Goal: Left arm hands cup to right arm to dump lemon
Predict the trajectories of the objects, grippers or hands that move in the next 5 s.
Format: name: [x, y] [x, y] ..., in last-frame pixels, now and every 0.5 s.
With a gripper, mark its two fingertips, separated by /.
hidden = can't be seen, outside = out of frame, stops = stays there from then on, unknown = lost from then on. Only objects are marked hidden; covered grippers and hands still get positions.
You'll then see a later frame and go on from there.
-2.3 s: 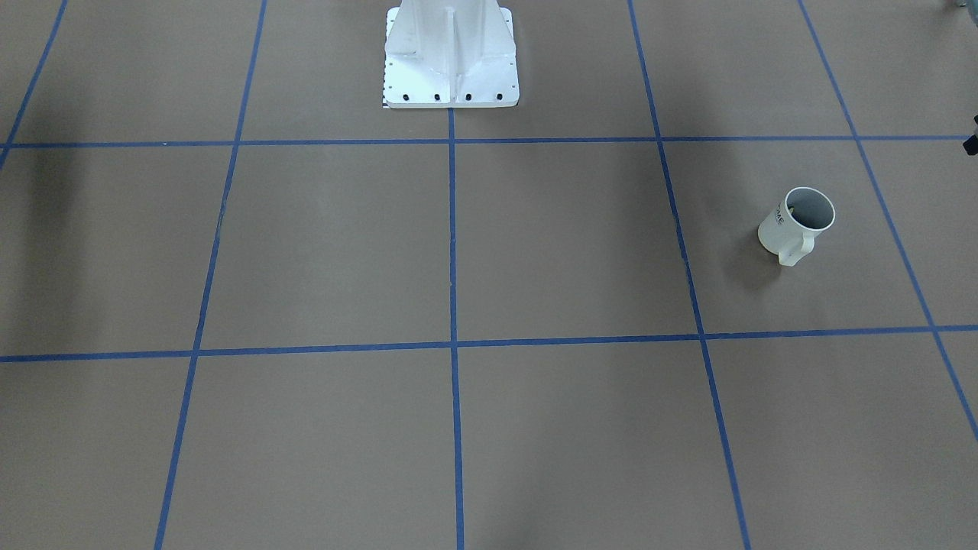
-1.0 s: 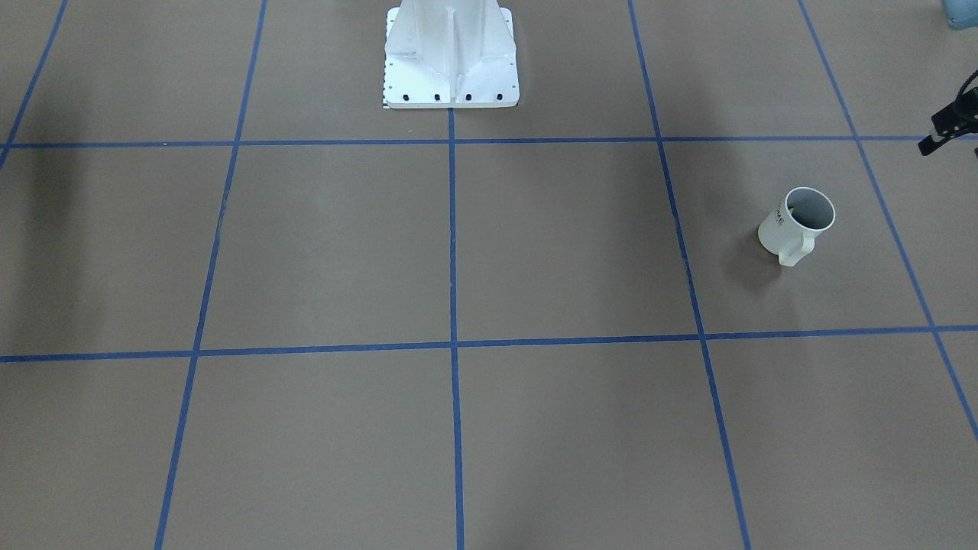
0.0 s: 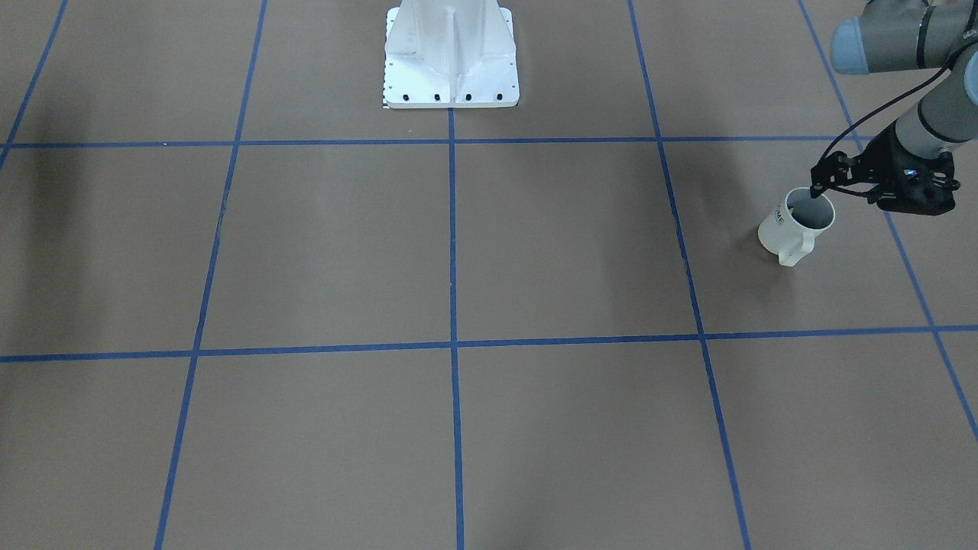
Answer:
white mug: [796, 225] [796, 225] [783, 223] [764, 223] [728, 229] [689, 234] [650, 240] [608, 248] [561, 259] [498, 245] [430, 224]
lemon slice: hidden hidden hidden [763, 214] [729, 220] [692, 228] [655, 235] [613, 245] [563, 256] [500, 240] [434, 217]
robot's left gripper: [864, 197]/[812, 192] [856, 207]/[808, 202] [827, 210]/[821, 209] [798, 204]/[796, 204] [763, 208]/[761, 208] [733, 204]/[732, 204] [696, 201]/[694, 202] [634, 219]/[633, 220] [559, 231]/[557, 233] [489, 221]/[487, 222] [439, 191]/[437, 192]
robot's right gripper: outside outside outside outside [18, 224]/outside [125, 246]/[61, 280] [242, 245]/[183, 278] [343, 226]/[287, 256] [425, 177]/[372, 203] [440, 158]/[384, 179] [432, 173]/[374, 190]

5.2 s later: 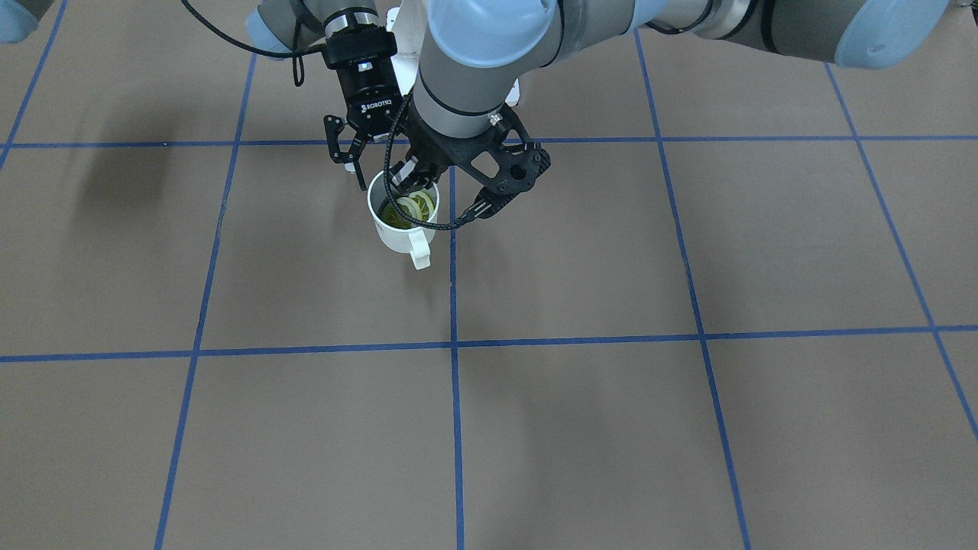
white mug: [403, 215] [398, 211] [392, 207] [389, 204] [388, 202] [383, 204] [338, 208] [294, 212] [217, 220] [79, 231] [0, 238]
lemon slice: [408, 208] [402, 203] [397, 199] [394, 197] [393, 196] [388, 198] [343, 205] [298, 212] [269, 217] hidden hidden
robot's left gripper: [428, 183]/[426, 185] [421, 180]/[419, 181] [414, 174]/[412, 175] [410, 171]/[409, 172] [410, 170]/[408, 172] [409, 169]/[407, 170] [428, 152]/[394, 175] [471, 149]/[412, 189] [499, 171]/[443, 213] [505, 181]/[449, 224] [507, 192]/[452, 235]
robot's right gripper: [429, 178]/[370, 194] [420, 190]/[358, 205] [427, 199]/[365, 213] [427, 204]/[365, 218] [424, 208]/[362, 221] [420, 213]/[365, 225] [417, 215]/[362, 227] [391, 212]/[337, 229] [262, 231]/[209, 245] [100, 232]/[51, 245] outside

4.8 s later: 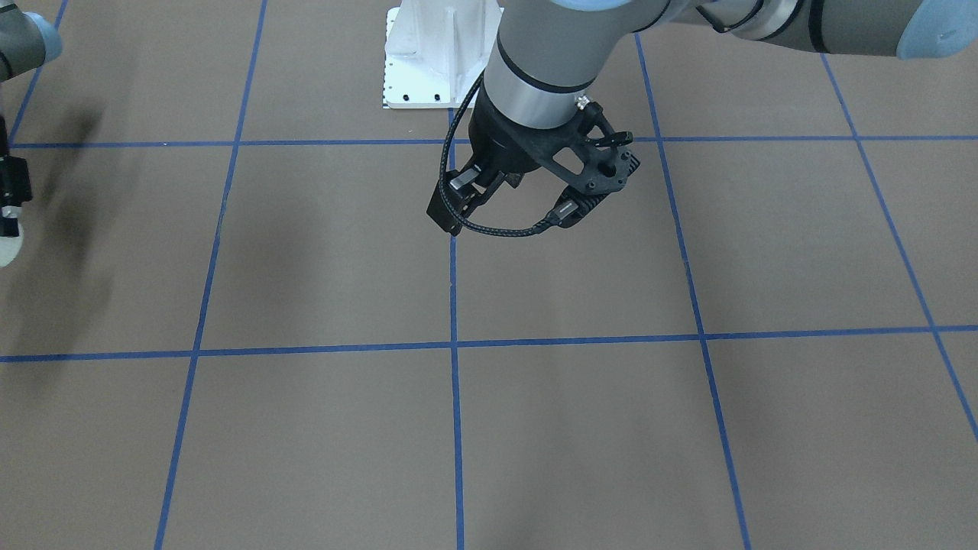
robot's left gripper: [506, 186]/[451, 229] [507, 197]/[453, 241] [499, 199]/[445, 241] [496, 199]/[442, 241] [494, 199]/[439, 240] [501, 202]/[444, 244] [506, 199]/[445, 240] [501, 193]/[437, 232] [497, 191]/[431, 229] [499, 193]/[432, 232] [508, 202]/[441, 240]
robot's right gripper: [19, 246]/outside outside outside outside outside outside outside outside outside outside outside

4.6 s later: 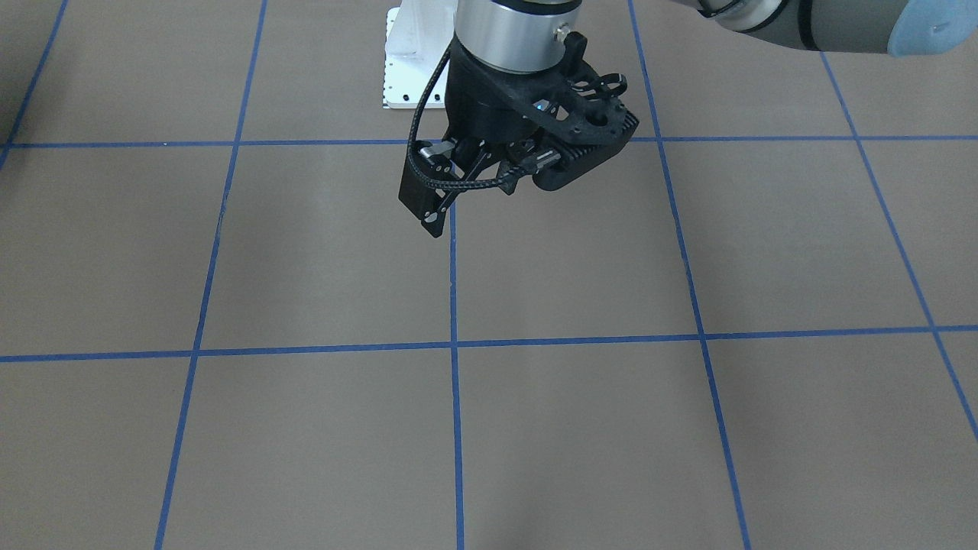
white mug: hidden hidden hidden [59, 313] [194, 291] [329, 269] [399, 254] [411, 246] [424, 238] stops
robot's left gripper: [500, 195]/[433, 233] [514, 207]/[447, 244] [541, 226]/[475, 263] [558, 242]/[492, 280] [569, 249]/[500, 287] [554, 229]/[485, 267] [500, 194]/[432, 226] [486, 190]/[424, 215] [487, 195]/[432, 218] [482, 199]/[438, 217] [478, 199]/[440, 215]
robot's right gripper: outside outside outside [97, 328]/[86, 329] [311, 296]/[261, 300] [399, 279]/[343, 282] [445, 267]/[389, 267] [462, 256]/[405, 256] [462, 247]/[404, 248] stops

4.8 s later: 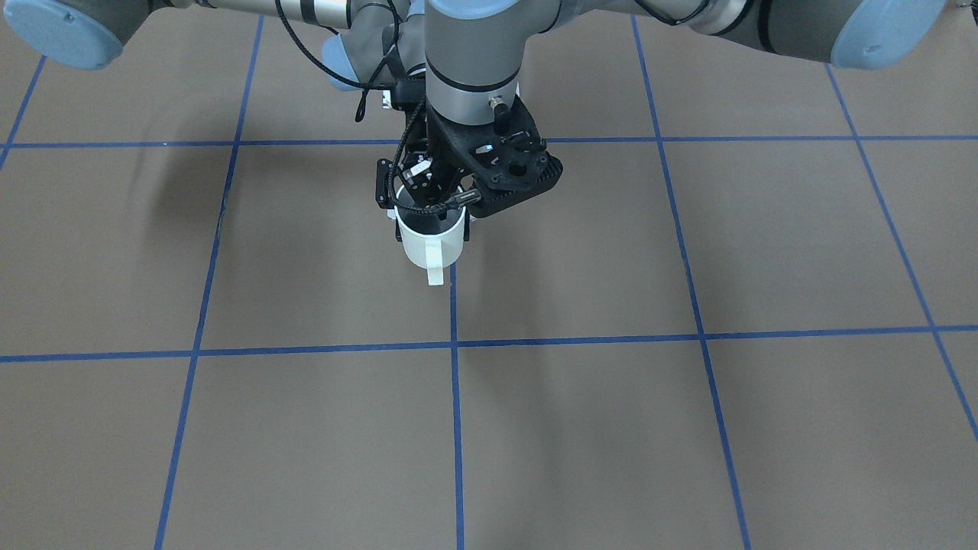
white mug: [431, 234] [429, 234] [427, 235] [425, 235] [424, 231] [422, 227] [478, 221] [584, 215] [690, 209] [777, 207] [801, 212]
robot's left gripper: [480, 199]/[439, 216] [474, 198]/[438, 213] [468, 197]/[438, 209] [463, 198]/[442, 207] [451, 201]/[448, 202] [450, 195]/[447, 196] [510, 187]/[507, 187] [634, 175]/[631, 175] [757, 193]/[754, 193] [825, 192]/[823, 192] [835, 206]/[833, 206]
robot's right gripper: [465, 244]/[406, 245] [464, 245]/[406, 245] [461, 249]/[401, 250] [459, 251]/[400, 251] [461, 250]/[400, 250] [451, 247]/[389, 247] [432, 258]/[370, 261] [358, 300]/[290, 308] [201, 330]/[125, 345] [28, 306]/outside outside

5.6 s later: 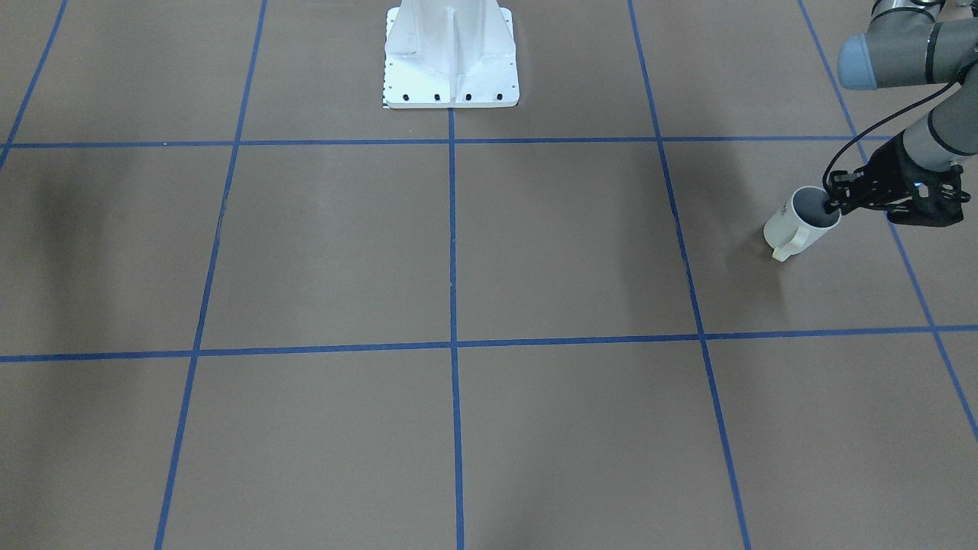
robot's left gripper: [832, 210]/[827, 209] [874, 205]/[828, 201] outside/[925, 190] outside outside outside outside stops

